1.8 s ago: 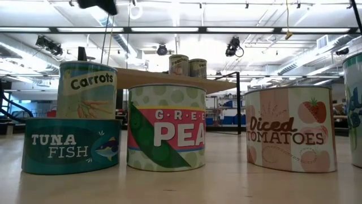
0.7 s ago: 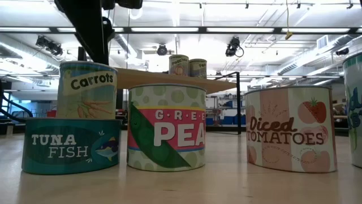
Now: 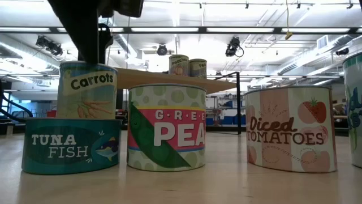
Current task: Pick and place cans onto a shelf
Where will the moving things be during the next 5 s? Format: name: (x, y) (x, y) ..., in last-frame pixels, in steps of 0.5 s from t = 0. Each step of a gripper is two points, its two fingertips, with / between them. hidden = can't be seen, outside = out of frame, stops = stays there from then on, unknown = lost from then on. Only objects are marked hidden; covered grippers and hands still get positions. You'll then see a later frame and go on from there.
carrots can: (87, 104) (88, 102) (120, 79) (158, 44) (163, 44) (155, 57) (153, 64) (159, 65) stops
robot's left gripper: (101, 82)/(95, 67) (100, 98)/(91, 86) (112, 93)/(110, 81) (172, 36)/(184, 14) (161, 44)/(169, 34) (151, 57)/(156, 50) (153, 64)/(156, 59) (160, 68)/(163, 61) (159, 67)/(163, 60) (162, 56)/(167, 49) (164, 26)/(167, 4)

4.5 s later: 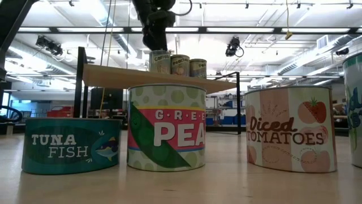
robot's left gripper: (161, 57)/(166, 50) (166, 28)/(169, 7) outside outside outside outside outside outside outside outside outside

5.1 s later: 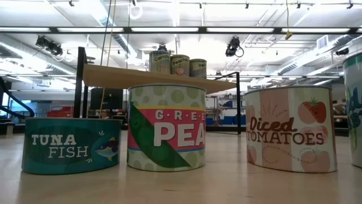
oranges can: hidden hidden hidden hidden hidden hidden (11, 94) (64, 98) (100, 102) (108, 105) (111, 107)
robot's left gripper: outside outside outside outside outside outside outside (78, 62)/(78, 62) (108, 64)/(108, 64) (111, 72)/(111, 70) (119, 67)/(122, 56)

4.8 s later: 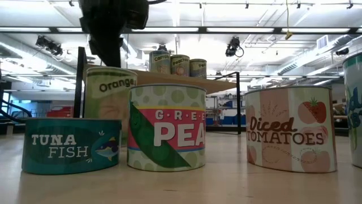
oranges can: (111, 107) (111, 107) (111, 107) (111, 107) (111, 107) (115, 101) (127, 86) (141, 48) (141, 41) (136, 56) (136, 59)
robot's left gripper: (118, 75)/(119, 70) (113, 69)/(118, 40) (116, 81)/(119, 52) (120, 75)/(121, 52) (118, 85)/(118, 62) (116, 97)/(115, 82) (121, 100)/(121, 91) (147, 40)/(147, 16) (141, 44)/(139, 32) (136, 55)/(133, 48) (138, 59)/(136, 52)

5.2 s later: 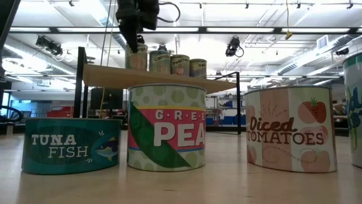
mixed vegetables can with teal rim: (356, 111) (356, 111) (356, 111) (356, 111) (356, 111) (356, 111) (356, 111) (356, 111) (355, 111) (354, 111) (338, 103)
robot's left gripper: (139, 60)/(136, 53) (140, 64)/(137, 57) (141, 58)/(140, 50) (148, 24)/(150, 15) outside outside (109, 13)/outside (100, 9)/outside (96, 6)/outside (95, 2)/outside outside
robot's right gripper: outside outside outside outside outside outside outside/(312, 26) outside/(329, 46) outside/(339, 63) outside/(360, 106) outside/(330, 119)

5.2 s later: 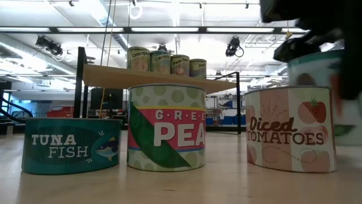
mixed vegetables can with teal rim: (328, 97) (274, 60) (234, 58) (214, 59) (214, 67) (215, 68) (215, 68) (213, 68) stops
robot's right gripper: (344, 101)/(303, 108) (279, 59)/(264, 71) (229, 55)/(221, 62) (216, 58)/(209, 60) (216, 69)/(209, 70) (218, 71)/(209, 71) (221, 70)/(213, 68) (221, 68)/(210, 66) (218, 68)/(207, 64) (220, 68)/(211, 64) (232, 65)/(224, 62)

